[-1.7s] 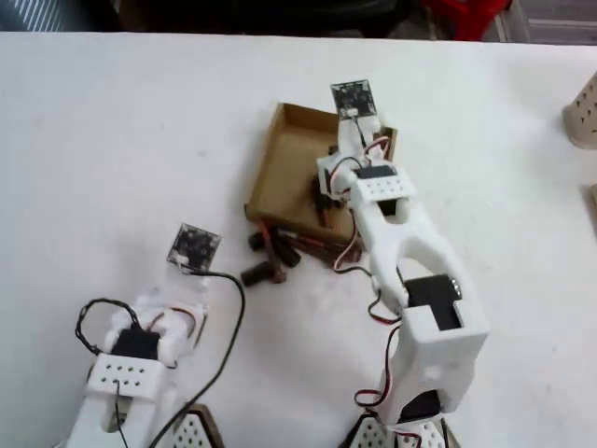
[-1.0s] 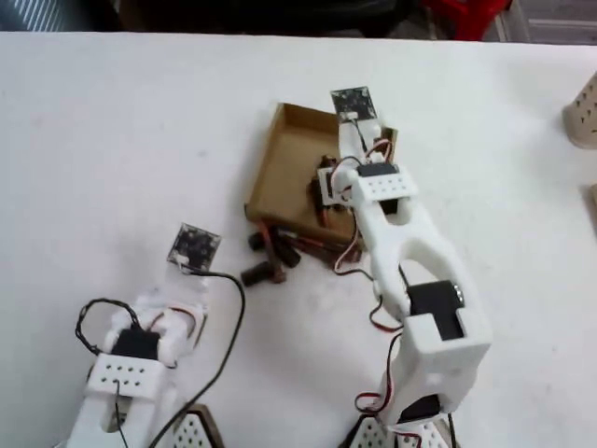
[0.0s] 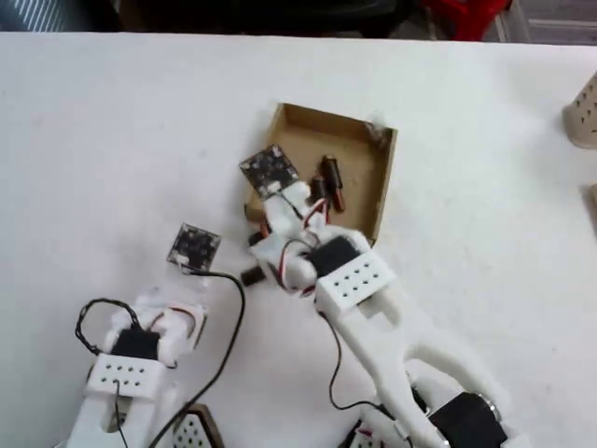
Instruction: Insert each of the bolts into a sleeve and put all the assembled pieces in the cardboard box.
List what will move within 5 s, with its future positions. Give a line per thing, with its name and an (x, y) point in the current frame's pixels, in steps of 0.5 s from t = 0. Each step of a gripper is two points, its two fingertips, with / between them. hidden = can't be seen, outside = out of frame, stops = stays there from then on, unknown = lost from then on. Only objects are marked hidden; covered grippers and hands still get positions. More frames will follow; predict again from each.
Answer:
right gripper: (278, 246)/(296, 235) (268, 252)/(285, 242) (260, 255)/(277, 246) (261, 254)/(273, 247) (284, 253)/(293, 248) (340, 252)/(348, 246) (415, 230)/(424, 228) (425, 245)/(435, 243) (422, 266)/(437, 263) (425, 272)/(447, 268) (424, 271)/(447, 268)

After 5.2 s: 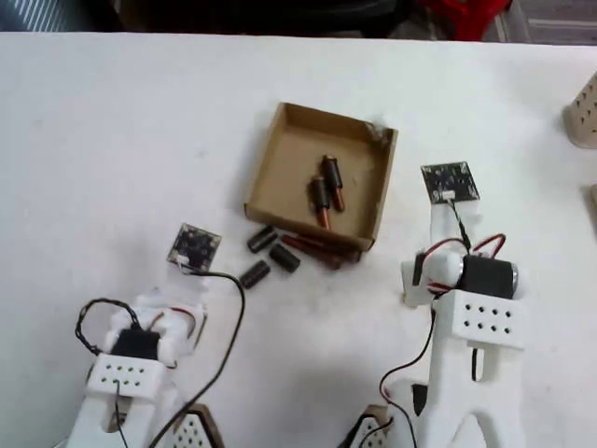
black sleeve: (256, 273) hidden hidden hidden hidden (269, 292) (383, 289) (389, 293) hidden hidden hidden
left gripper: (179, 301)/(188, 302) (171, 299)/(181, 300) (163, 297)/(173, 298) (159, 296)/(168, 297) (159, 296)/(168, 297) (159, 296)/(168, 297) (159, 296)/(168, 297) (159, 296)/(168, 297) (159, 296)/(168, 297) (159, 296)/(168, 297) (162, 291)/(172, 292)
right gripper: (422, 272)/(446, 269) (356, 276)/(381, 274) (291, 280)/(316, 280) (250, 279)/(274, 281) (246, 273)/(267, 277) (261, 287)/(277, 287) (376, 287)/(392, 285) (382, 290)/(397, 287) (388, 295)/(404, 291) (392, 297)/(408, 293) (460, 298)/(476, 300)

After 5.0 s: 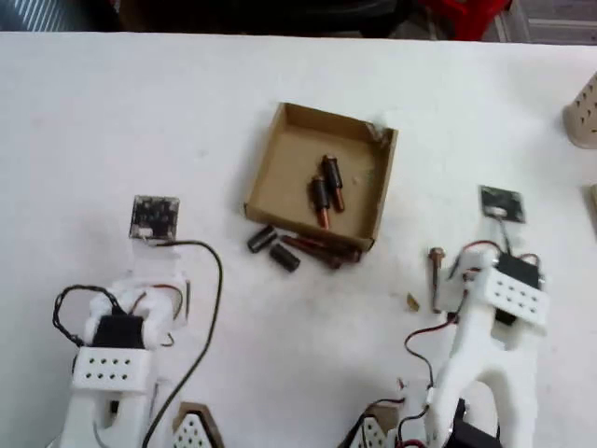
copper-coloured bolt: (437, 279) (437, 279) (437, 279) (437, 279) (437, 279) (420, 282) (378, 265) (340, 236) hidden (178, 197) (172, 193)
black sleeve: hidden hidden hidden hidden hidden hidden hidden hidden hidden (374, 226) (319, 206)
small tan scrap: (412, 302) (412, 302) (412, 302) hidden hidden hidden hidden (386, 309) (386, 309) hidden hidden
left gripper: (162, 291)/(172, 292) (250, 276)/(263, 279) (354, 268)/(376, 276) (408, 267)/(439, 278) (423, 270)/(451, 279) (415, 267)/(432, 273) (381, 247)/(390, 252) (308, 209)/(318, 213) (224, 195)/(237, 196) (173, 193)/(188, 190) (165, 191)/(180, 188)
right gripper: (460, 298)/(476, 300) (556, 333)/(569, 343) (576, 355)/(587, 366) (571, 358)/(582, 369) (570, 358)/(581, 370) (570, 358)/(581, 370) (561, 348)/(573, 358) (528, 312)/(542, 319) (454, 262)/(470, 265) (364, 225)/(383, 223) (310, 205)/(328, 201)

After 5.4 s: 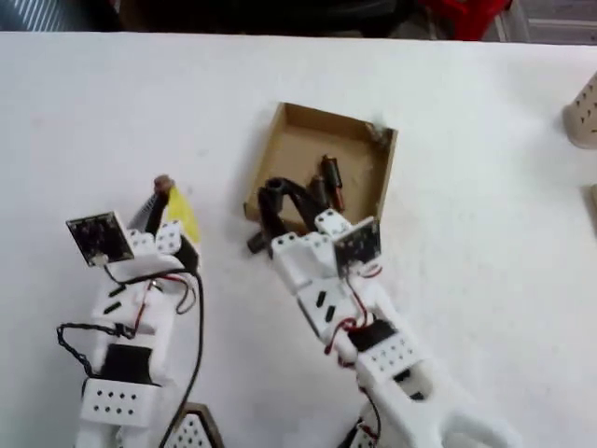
copper-coloured bolt: (167, 190) (167, 190) (165, 184) (188, 170) (248, 165) (268, 158) (272, 172) (269, 182) (262, 184) (256, 179) (253, 177)
black sleeve: (275, 189) (271, 190) (269, 228) (269, 239) (269, 240) hidden hidden hidden hidden hidden (269, 240)
left gripper: (159, 189)/(173, 186) (159, 189)/(173, 186) (156, 184)/(171, 181) (180, 169)/(197, 166) (242, 165)/(260, 164) (261, 158)/(279, 157) (264, 172)/(282, 173) (262, 182)/(279, 183) (254, 184)/(272, 185) (247, 179)/(266, 179) (245, 176)/(264, 177)
right gripper: (266, 189)/(285, 183) (261, 190)/(280, 183) (260, 230)/(278, 222) (259, 241)/(278, 233) stops

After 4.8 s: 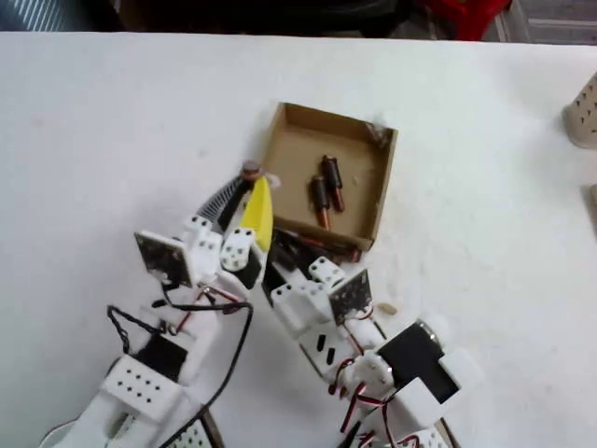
copper-coloured bolt: (252, 176) (256, 178) (259, 183) (262, 188) (265, 193) (273, 207) (280, 215) (287, 222) (290, 229) stops
black sleeve: (269, 240) hidden hidden hidden hidden hidden hidden hidden (290, 234) hidden (290, 234)
left gripper: (243, 175)/(262, 176) (248, 176)/(266, 177) (251, 182)/(269, 183) (254, 187)/(272, 189) (257, 194)/(274, 196) (265, 208)/(282, 210) (267, 215)/(289, 220) (259, 214)/(301, 228) (251, 201)/(318, 226) (217, 174)/(259, 185) (171, 166)/(180, 164)
right gripper: (259, 242)/(278, 233) (259, 242)/(278, 233) (258, 243)/(276, 235) (257, 245)/(275, 236) (258, 244)/(276, 235) (265, 240)/(284, 232) (274, 236)/(293, 229) (279, 234)/(298, 228) stops

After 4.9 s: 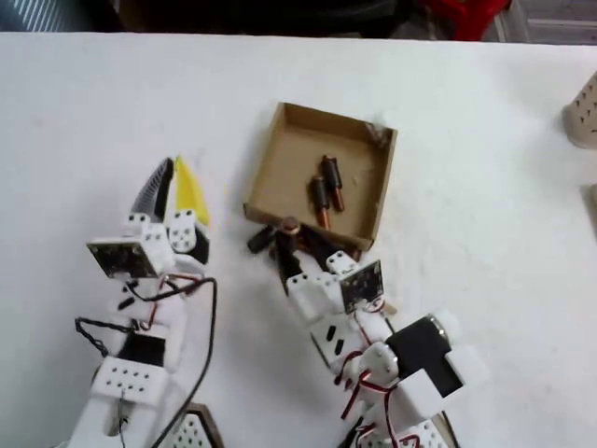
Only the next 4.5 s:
copper-coloured bolt: (290, 229) (290, 229) (298, 223) (317, 207) (336, 191) (353, 177) (354, 175) (351, 182) stops
black sleeve: (290, 234) (290, 234) (298, 227) (317, 209) (336, 191) (353, 175) (354, 167) (350, 173) hidden (348, 175)
left gripper: (171, 158)/(179, 156) (154, 211)/(164, 210) (140, 264)/(150, 264) (135, 285)/(145, 284) (131, 287)/(142, 286) stops
right gripper: (281, 234)/(299, 228) (281, 234)/(299, 228) (289, 229)/(307, 222) (307, 212)/(326, 207) (326, 192)/(346, 189) (343, 175)/(363, 174) (346, 167)/(362, 166) (340, 170)/(362, 167) (337, 172)/(359, 168) (294, 244)/(314, 234)

